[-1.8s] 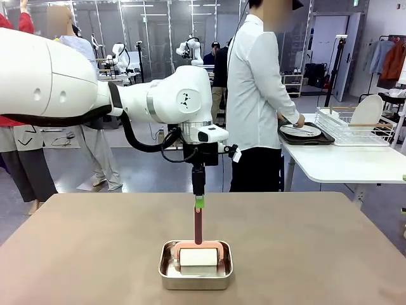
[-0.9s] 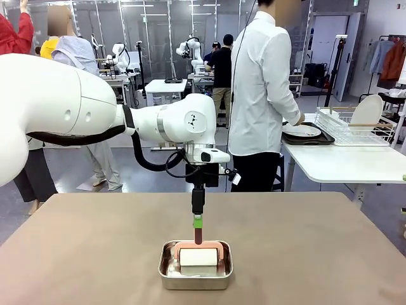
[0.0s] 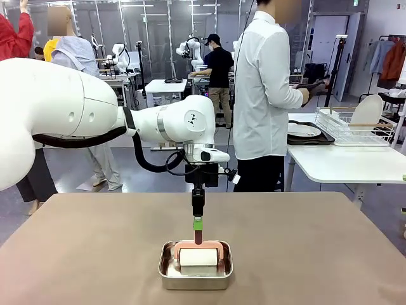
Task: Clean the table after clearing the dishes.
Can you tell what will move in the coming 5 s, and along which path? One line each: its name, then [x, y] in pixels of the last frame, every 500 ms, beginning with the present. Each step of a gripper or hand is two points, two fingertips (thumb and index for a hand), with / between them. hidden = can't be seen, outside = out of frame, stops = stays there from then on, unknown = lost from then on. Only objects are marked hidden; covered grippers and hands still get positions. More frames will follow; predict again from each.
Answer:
pink lint roller: [199, 244] [193, 238] [163, 205] [140, 192] [144, 203] [145, 205] [144, 211] [144, 221] [133, 224] [108, 224] [86, 222]
dark gray cloth: [311, 88] [308, 80] [305, 82] [302, 84] [295, 84] [289, 90] [287, 95] hidden hidden [308, 102] [310, 93]
metal utensil: [310, 90] [305, 85] [305, 84] [304, 82] [317, 81] [332, 92] [340, 107] [341, 113] stops
metal utensil: [303, 133] [303, 133] [303, 133] [303, 133] [303, 133] [303, 133] [303, 133] [303, 133] [304, 118] [308, 99] [310, 93]
hand on the right: [306, 91]/[309, 94] [300, 90]/[304, 94] [302, 87]/[305, 90] [302, 87]/[305, 90] [318, 83]/[322, 86] [334, 88]/[338, 91] [329, 99]/[332, 102] [304, 121]/[308, 124] [303, 116]/[306, 120] [304, 97]/[307, 101] [307, 92]/[310, 95]
hand on the left: [304, 86]/[311, 88] [300, 76]/[307, 78] [296, 78]/[303, 79] [293, 81]/[301, 81] outside outside outside outside outside [304, 97]/[311, 100] [300, 87]/[310, 91]
robot's left gripper: [199, 230]/[199, 227] [198, 229]/[198, 227] [184, 199]/[183, 198] [118, 175]/[114, 178] [139, 192]/[134, 196] [132, 192]/[128, 195] [136, 200]/[132, 203] [136, 210]/[132, 213] [125, 213]/[122, 217] [98, 213]/[95, 217] [72, 211]/[69, 215]

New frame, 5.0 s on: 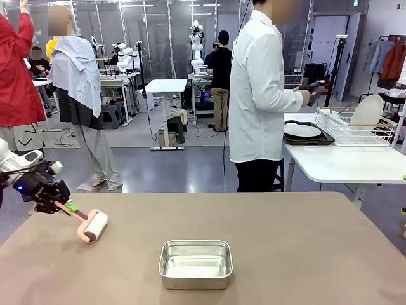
pink lint roller: [86, 222] [66, 204] [47, 187] [49, 196] [48, 193] [65, 182] [86, 187] [107, 191] [130, 198] [156, 209] [182, 220]
white plate: [301, 130] [301, 130] [301, 130] [301, 130] [301, 130] [301, 130] [302, 124] [304, 117] [306, 113] [307, 112] [308, 111]
dark gray cloth: [310, 93] [305, 92] [301, 91] [287, 98] [285, 102] hidden hidden hidden [294, 114] [297, 110] [300, 107]
metal utensil: [310, 93] [313, 92] [315, 91] [331, 87] [331, 109] [331, 115] stops
hand on the right: [307, 92]/[310, 95] [311, 92]/[314, 95] [315, 91]/[318, 94] [334, 83]/[338, 86] [329, 108]/[332, 110] [306, 130]/[310, 133] [306, 123]/[308, 127] [305, 116]/[306, 121] [305, 110]/[306, 116] [306, 108]/[307, 115] [308, 106]/[308, 113]
robot's left gripper: [72, 211]/[69, 215] [48, 208]/[44, 212] [35, 178]/[31, 181] [38, 184]/[33, 187] [38, 182]/[34, 185] [53, 173]/[49, 174] [100, 152]/[98, 150] [113, 178]/[116, 173] [113, 183]/[116, 178] [138, 189]/[141, 184] [183, 209]/[185, 204]

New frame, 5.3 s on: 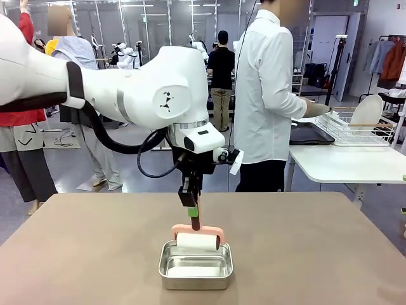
pink lint roller: [197, 227] [197, 238] [196, 243] stops
white plate: [309, 110] [360, 101] [366, 108] [359, 115] stops
dark gray cloth: [301, 105] [297, 113] [291, 109] hidden [286, 121] [290, 119] stops
hand on the right: [308, 105]/[308, 112] [358, 95]/[357, 101] [372, 94]/[372, 101] [370, 105]/[372, 112] [319, 132]/[323, 139] [260, 157]/[265, 162] [270, 156]/[275, 158] [251, 160]/[256, 163] [210, 167]/[210, 172] [174, 172]/[171, 178] [157, 168]/[156, 173]
hand on the left: [304, 98]/[312, 103] outside outside outside outside outside outside outside outside [242, 161]/[245, 165] [225, 173]/[228, 178]
robot's left gripper: [194, 215]/[196, 210] [195, 226]/[196, 222] [195, 231]/[195, 227] [195, 234]/[196, 223] [194, 231]/[195, 217] [195, 228]/[197, 211] [195, 230]/[197, 213] [189, 221]/[189, 206] [141, 155]/[138, 162] [60, 148]/[57, 167] [25, 163]/[22, 187]

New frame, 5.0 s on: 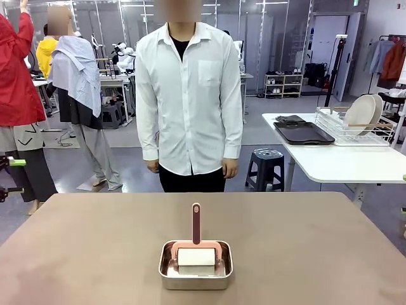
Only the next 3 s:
hand on the right: [157, 168]/[156, 173] [155, 186]/[154, 192] [153, 187]/[150, 194] [150, 189]/[147, 196] stops
hand on the left: [225, 173]/[228, 178] [232, 187]/[235, 193] [227, 189]/[231, 195] [223, 191]/[226, 197] stops
robot's left gripper: [25, 163]/[22, 187] [23, 166]/[20, 191] [20, 167]/[17, 192] outside outside stops

